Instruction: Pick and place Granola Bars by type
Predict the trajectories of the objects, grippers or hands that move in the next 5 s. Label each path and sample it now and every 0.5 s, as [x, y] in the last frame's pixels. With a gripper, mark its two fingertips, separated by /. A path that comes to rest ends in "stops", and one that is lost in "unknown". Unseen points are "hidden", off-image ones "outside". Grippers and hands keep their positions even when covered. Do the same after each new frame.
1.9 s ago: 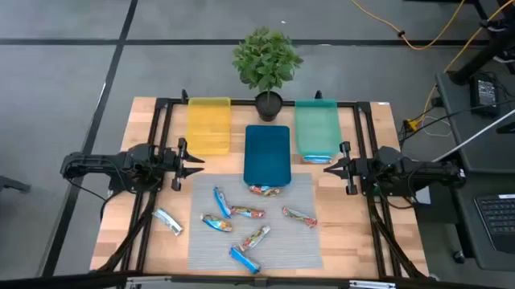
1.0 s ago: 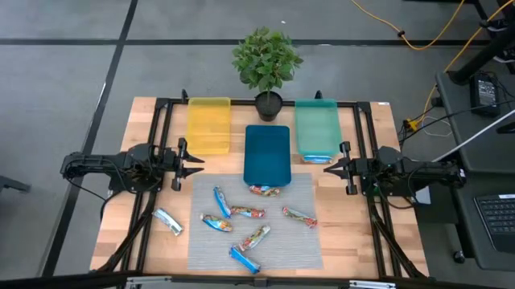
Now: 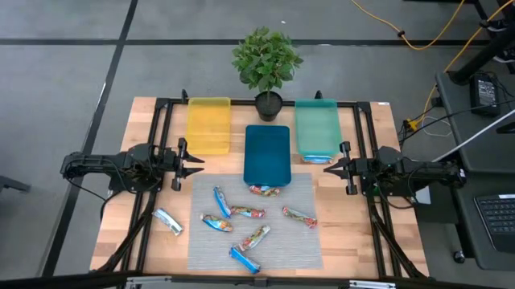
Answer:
robot's left gripper: [205, 163]/[204, 169] [205, 163]/[204, 169] [205, 163]/[204, 169] [205, 163]/[204, 169] [204, 159]/[204, 165] [204, 160]/[204, 166] [202, 146]/[203, 153] [200, 142]/[201, 150] stops
robot's right gripper: [324, 170]/[324, 170] [324, 170]/[323, 170] [324, 171]/[323, 170] [324, 171]/[323, 170] [324, 170]/[323, 170] [324, 170]/[324, 170] [328, 160]/[327, 157] [316, 159]/[315, 150] [308, 167]/[306, 154] [298, 171]/[297, 159] [304, 169]/[306, 158]

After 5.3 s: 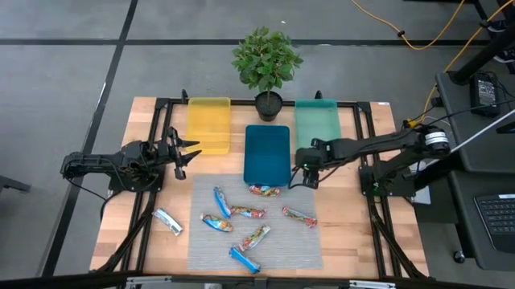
robot's right gripper: [304, 172]/[307, 161] [304, 173]/[306, 162] [305, 172]/[307, 162] [306, 174]/[307, 163] [297, 178]/[298, 167] [300, 170]/[300, 159] [307, 167]/[308, 157] [306, 164]/[308, 154] [307, 162]/[307, 158] [303, 164]/[303, 164] [303, 162]/[303, 162]

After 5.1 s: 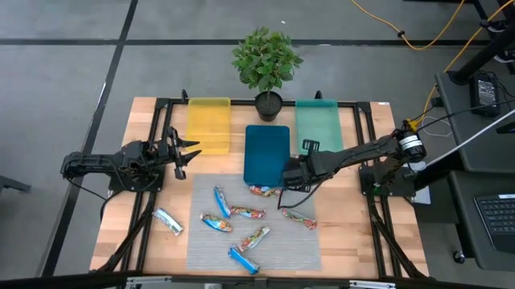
blue granola bar: hidden hidden [273, 149] [254, 150] [247, 150] [240, 150] [239, 150] [238, 150] [235, 149] [226, 146] [216, 143]
robot's left gripper: [200, 143]/[201, 150] [200, 143]/[201, 150] [200, 143]/[201, 150] [200, 143]/[201, 150] [197, 142]/[197, 151] [208, 142]/[208, 159] [229, 141]/[230, 160] [241, 142]/[243, 159] [241, 149]/[241, 151] [240, 148]/[240, 149] [227, 139]/[227, 140]
robot's right gripper: [302, 161]/[302, 161] [284, 155]/[284, 155] [266, 147]/[266, 147] [248, 148]/[248, 148] [237, 147]/[237, 147] [232, 147]/[232, 147] [231, 148]/[231, 148] [231, 149]/[231, 149] [232, 151]/[232, 150] [240, 153]/[240, 150] [267, 162]/[265, 157]

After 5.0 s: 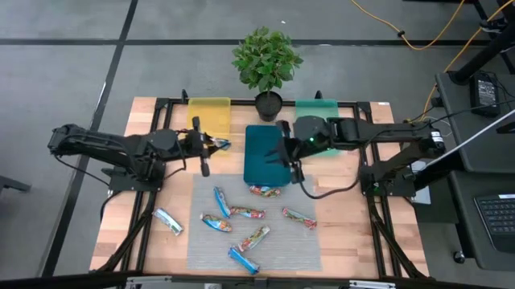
blue granola bar: [216, 143] [198, 123] [193, 110] hidden [204, 117] [208, 119] [214, 118] stops
robot's left gripper: [227, 139]/[227, 140] [208, 115]/[208, 116] [208, 100]/[208, 101] [211, 101]/[211, 101] [206, 113]/[206, 113] [204, 114]/[206, 116] [204, 113]/[208, 119] [220, 126]/[222, 132] [212, 158]/[211, 165] [207, 165]/[206, 171] [200, 166]/[198, 172]
robot's right gripper: [267, 162]/[265, 157] [277, 164]/[276, 161] [289, 161]/[289, 160] [300, 161]/[300, 160] [295, 165]/[295, 164] [289, 168]/[289, 168] stops

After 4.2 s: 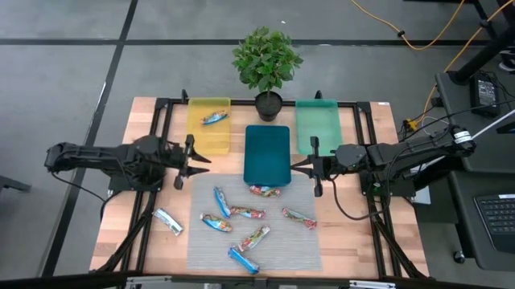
robot's left gripper: [211, 163]/[209, 170] [203, 165]/[201, 171] [202, 168]/[200, 174] stops
robot's right gripper: [289, 168]/[289, 167] [289, 168]/[289, 167] [288, 167]/[288, 166] [287, 159]/[287, 158] [287, 159]/[287, 159] [287, 159]/[287, 158] [285, 165]/[285, 164] [279, 175]/[279, 175] [285, 187]/[285, 184] [296, 210]/[293, 195] [298, 220]/[297, 204]

